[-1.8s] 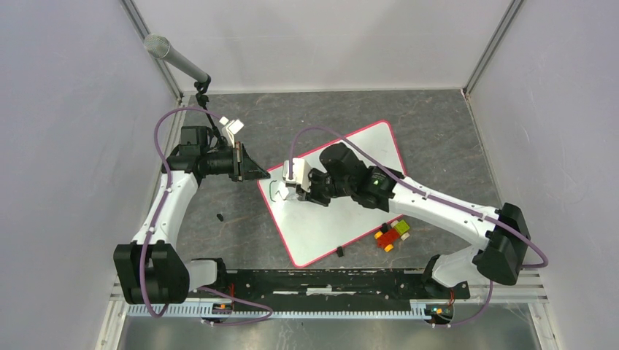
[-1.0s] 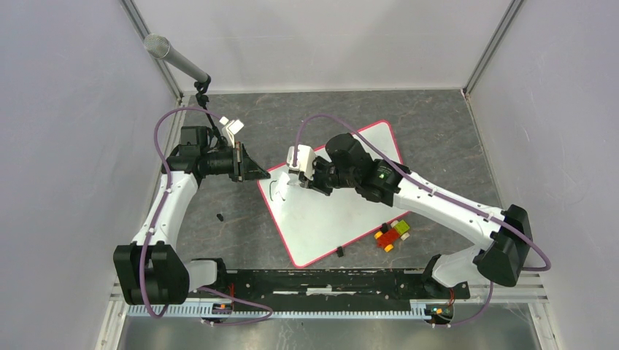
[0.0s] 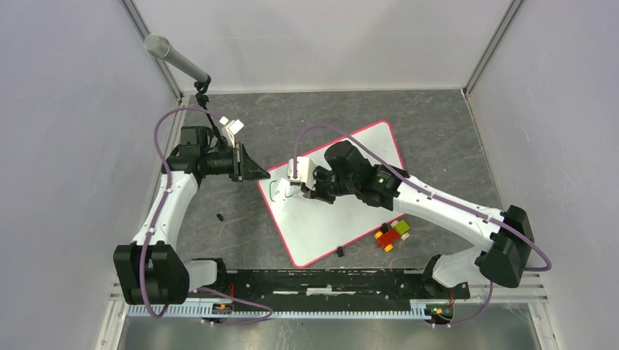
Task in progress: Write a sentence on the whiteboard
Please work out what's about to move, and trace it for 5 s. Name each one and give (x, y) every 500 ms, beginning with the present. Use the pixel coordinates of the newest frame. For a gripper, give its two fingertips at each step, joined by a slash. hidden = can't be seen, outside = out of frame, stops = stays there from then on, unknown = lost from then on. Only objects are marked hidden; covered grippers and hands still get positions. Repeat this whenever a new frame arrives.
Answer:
marker pen: (306, 195) (308, 188) (302, 186) (309, 180) (313, 182) (313, 186) (315, 189) (316, 185) (315, 183) (321, 178) (324, 180)
robot's right gripper: (305, 192)/(305, 190) (308, 185)/(308, 184) (302, 182)/(302, 180) (304, 180)/(305, 178) (311, 181)/(311, 180) (310, 183)/(310, 181) (313, 189)/(313, 188) (315, 181)/(315, 180) (312, 181)/(312, 179) (319, 172)/(319, 171) (321, 178)/(322, 177)

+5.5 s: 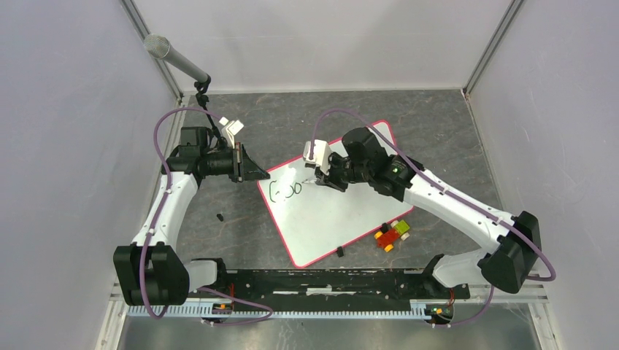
marker pen: (320, 182) (322, 186) (324, 179) (324, 169) (325, 171) (328, 181) (330, 186) (331, 180) (334, 175) (336, 172) (337, 170)
robot's right gripper: (317, 179)/(318, 178) (318, 185)/(318, 183) (322, 180)/(322, 179) (320, 162)/(320, 161) (321, 166)/(322, 165) (322, 182)/(323, 181) (328, 185)/(328, 183) (327, 177)/(327, 176) (335, 169)/(335, 167) stops

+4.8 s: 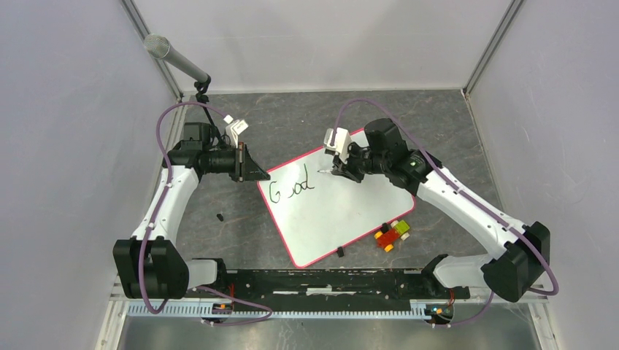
marker pen: (336, 171) (340, 166) (340, 163) (339, 161) (342, 168) (345, 170) (345, 160) (345, 161) (349, 170) (349, 169) (349, 164)
robot's right gripper: (333, 170)/(333, 168) (339, 164)/(339, 162) (341, 162)/(341, 160) (337, 158)/(337, 156) (340, 166)/(340, 165) (343, 172)/(344, 171) (342, 156)/(342, 155) (341, 154)/(341, 152) (348, 170)/(349, 169) (345, 166)/(346, 164) (346, 159)/(347, 158)

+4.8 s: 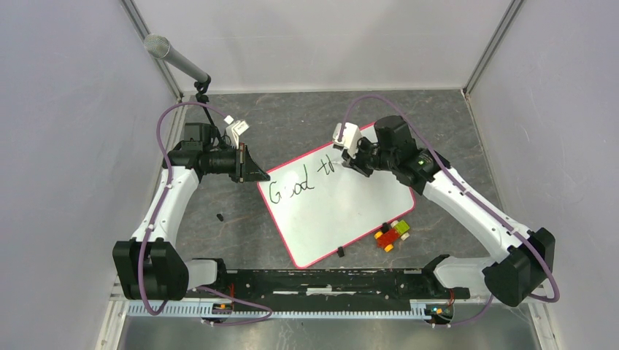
marker pen: (347, 163) (352, 167) (355, 167) (357, 162) (358, 159) (358, 159) (360, 157) (361, 156) (361, 154) stops
robot's right gripper: (345, 161)/(345, 160) (349, 158)/(350, 157) (353, 171)/(354, 170) (357, 156)/(357, 155) (354, 156)/(355, 155) (353, 157)/(354, 155) (357, 154)/(357, 153) (358, 157)/(358, 155) (362, 161)/(362, 160) (358, 150)/(358, 148) (356, 148)/(356, 147)

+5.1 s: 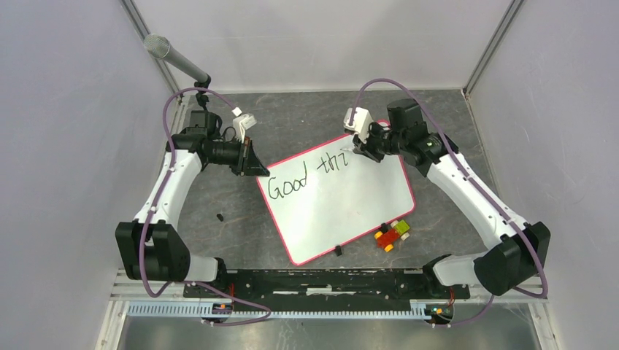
marker pen: (357, 151) (358, 151) (363, 150) (364, 154) (365, 157) (364, 155) (365, 154) (368, 154) (372, 156) (373, 147) (373, 147)
robot's right gripper: (355, 148)/(355, 147) (356, 147)/(356, 146) (361, 147)/(361, 145) (362, 149)/(362, 148) (362, 157)/(363, 156) (363, 158)/(363, 157) (361, 150)/(362, 149) (365, 150)/(366, 149) (369, 158)/(369, 156) (370, 144)/(370, 143) (372, 144)/(372, 143)

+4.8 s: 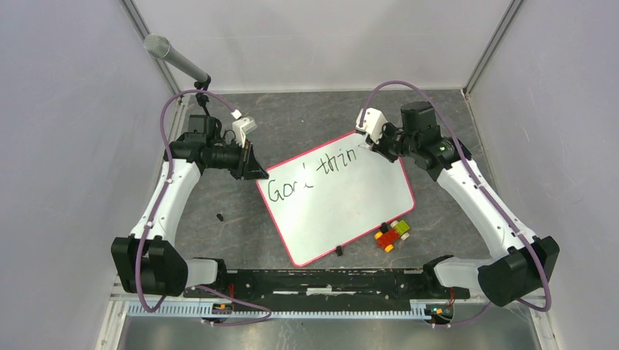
marker pen: (373, 148) (372, 147) (371, 149) (372, 155) (373, 148) (374, 148) (378, 162) (381, 155) (383, 149) (383, 144) (381, 142)
robot's right gripper: (371, 146)/(372, 145) (369, 144)/(370, 143) (368, 149)/(368, 147) (371, 152)/(372, 151) (371, 144)/(372, 143) (371, 144)/(372, 142) (375, 160)/(375, 159) (369, 164)/(370, 163) (380, 145)/(381, 144) stops

